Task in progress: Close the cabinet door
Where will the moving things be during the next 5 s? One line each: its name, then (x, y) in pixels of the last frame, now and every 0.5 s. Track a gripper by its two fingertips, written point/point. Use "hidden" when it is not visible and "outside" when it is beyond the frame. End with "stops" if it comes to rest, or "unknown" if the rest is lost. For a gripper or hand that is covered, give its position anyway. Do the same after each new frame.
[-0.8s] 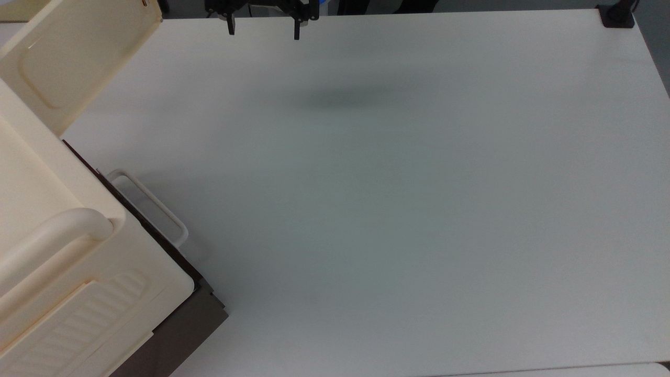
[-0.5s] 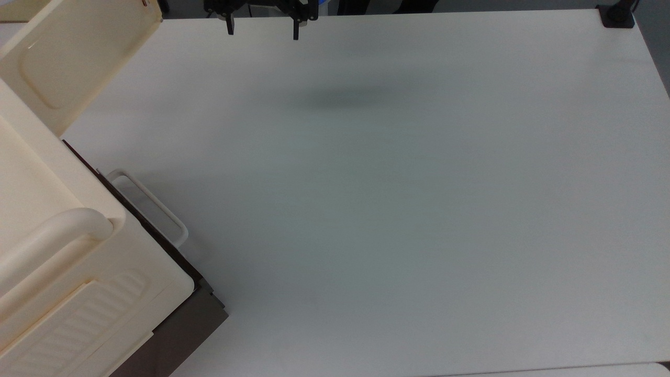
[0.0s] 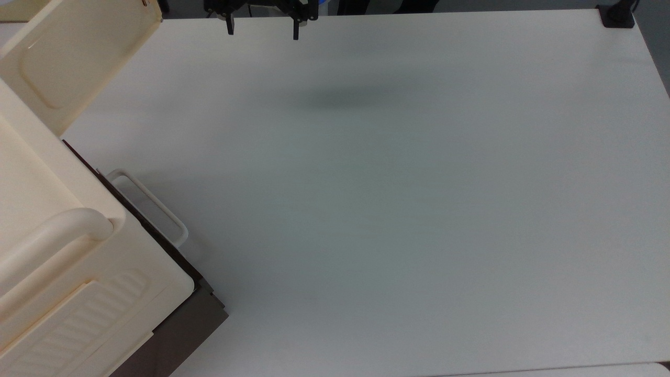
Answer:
cream plastic cabinet door: (80, 48) (80, 48) (80, 48) (80, 48) (80, 48) (80, 48) (80, 48) (80, 48) (121, 78) (119, 116) (99, 158)
black two-finger gripper: (231, 35)/(295, 40) (241, 39)/(287, 43) (258, 37)/(262, 39) (226, 17)/(230, 18) outside outside outside outside (60, 40)/(67, 40) (60, 70)/(68, 70) (55, 108)/(63, 109)

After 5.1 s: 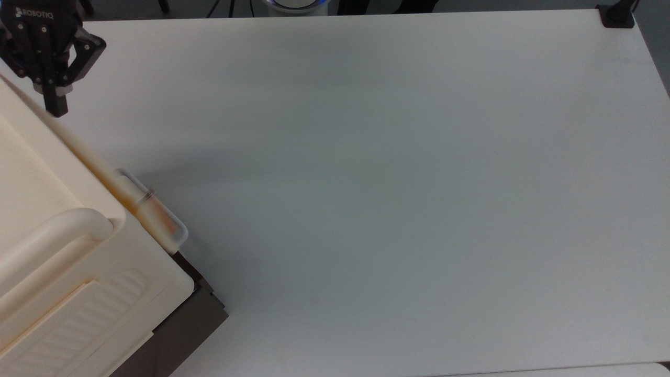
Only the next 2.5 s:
black two-finger gripper: (53, 114)/(61, 115) (48, 116)/(56, 117) (107, 120)/(114, 120) (181, 74)/(187, 74) (228, 39)/(239, 40) (239, 26)/(256, 28)

